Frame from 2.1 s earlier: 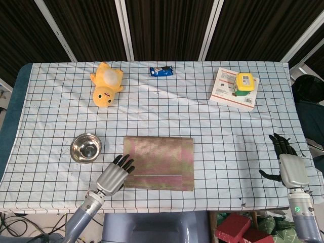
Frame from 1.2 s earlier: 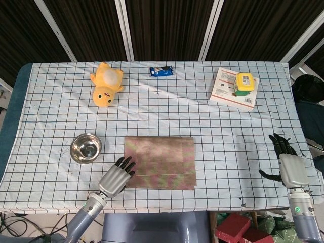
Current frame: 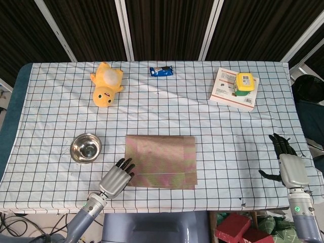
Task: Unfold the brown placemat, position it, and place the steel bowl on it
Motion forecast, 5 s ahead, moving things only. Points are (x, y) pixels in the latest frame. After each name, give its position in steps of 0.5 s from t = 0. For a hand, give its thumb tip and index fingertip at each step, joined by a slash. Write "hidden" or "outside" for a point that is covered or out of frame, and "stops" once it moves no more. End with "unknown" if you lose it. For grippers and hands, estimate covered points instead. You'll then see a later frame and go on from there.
brown placemat: (161, 162) (161, 162) (159, 161) (159, 158) (160, 145) (159, 141) stops
left robot hand: (128, 183)/(134, 174) (129, 178)/(134, 169) (134, 159)/(138, 150) (133, 127)/(135, 115) (124, 108)/(124, 91) (110, 114)/(108, 80) (85, 128)/(83, 92) (52, 154)/(45, 117) (37, 171)/(24, 134) stops
right robot hand: (259, 170)/(269, 135) (259, 170)/(269, 135) (259, 169)/(269, 134) (258, 169)/(270, 134) (259, 168)/(271, 133) (260, 168)/(271, 133) (259, 170)/(269, 135) (252, 172)/(256, 137) (240, 175)/(238, 140) (205, 185)/(194, 153) (193, 193)/(182, 160)

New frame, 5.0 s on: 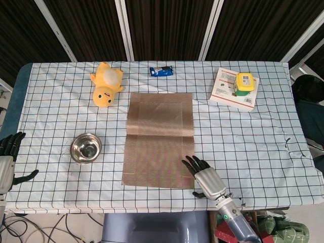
brown placemat: (159, 141) (159, 141) (159, 141) (159, 140) (157, 137) (157, 136) (157, 136) (157, 136) (161, 141) (169, 151) (181, 148)
right robot hand: (193, 193)/(182, 160) (186, 191)/(178, 160) (185, 190)/(178, 159) (185, 188)/(178, 159) (183, 182)/(177, 159) (183, 179)/(179, 165) (184, 178)/(180, 167) (183, 177)/(181, 172) (188, 178)/(187, 175) (201, 185)/(200, 182) (230, 160)/(230, 155)

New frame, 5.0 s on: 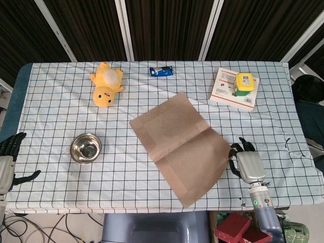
brown placemat: (181, 148) (205, 140) (212, 137) stops
left robot hand: (40, 171)/(26, 133) (40, 171)/(26, 134) (41, 172)/(28, 134) (47, 169)/(37, 131) (56, 164)/(52, 126) (94, 148)/(102, 113) (129, 135)/(141, 105) (146, 133)/(157, 108) (156, 137)/(166, 115) (159, 139)/(170, 117) (163, 137)/(172, 121)
right robot hand: (230, 160)/(230, 155) (252, 133)/(249, 125) (258, 132)/(254, 109) (266, 147)/(267, 113) (275, 165)/(288, 129) (275, 167)/(292, 132) (274, 166)/(294, 131) stops

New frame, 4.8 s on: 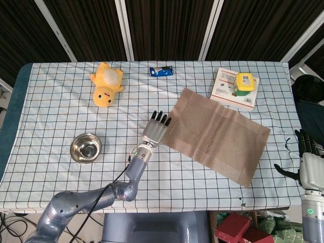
brown placemat: (213, 137) (213, 137) (212, 137) (209, 137) (200, 137) (190, 144) (178, 154) (176, 162) stops
left robot hand: (161, 139)/(171, 118) (166, 136)/(173, 125) (166, 135)/(173, 125) (160, 132)/(165, 122) (149, 130)/(153, 120) (141, 142)/(145, 132) (135, 165)/(143, 147) (136, 181)/(145, 165) (127, 196)/(151, 173) (97, 179)/(111, 155) (78, 175)/(87, 152)

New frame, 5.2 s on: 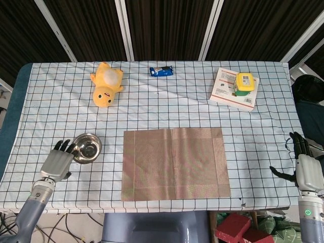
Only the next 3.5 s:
steel bowl: (86, 148) (87, 145) (97, 138) (124, 139) (166, 149) (175, 161) (173, 163) (173, 163)
left robot hand: (71, 173)/(77, 151) (82, 162)/(87, 148) (90, 151)/(94, 143) (113, 149)/(118, 140) (155, 158)/(160, 149) (160, 169)/(169, 153) (124, 167)/(134, 141) (84, 158)/(89, 127)

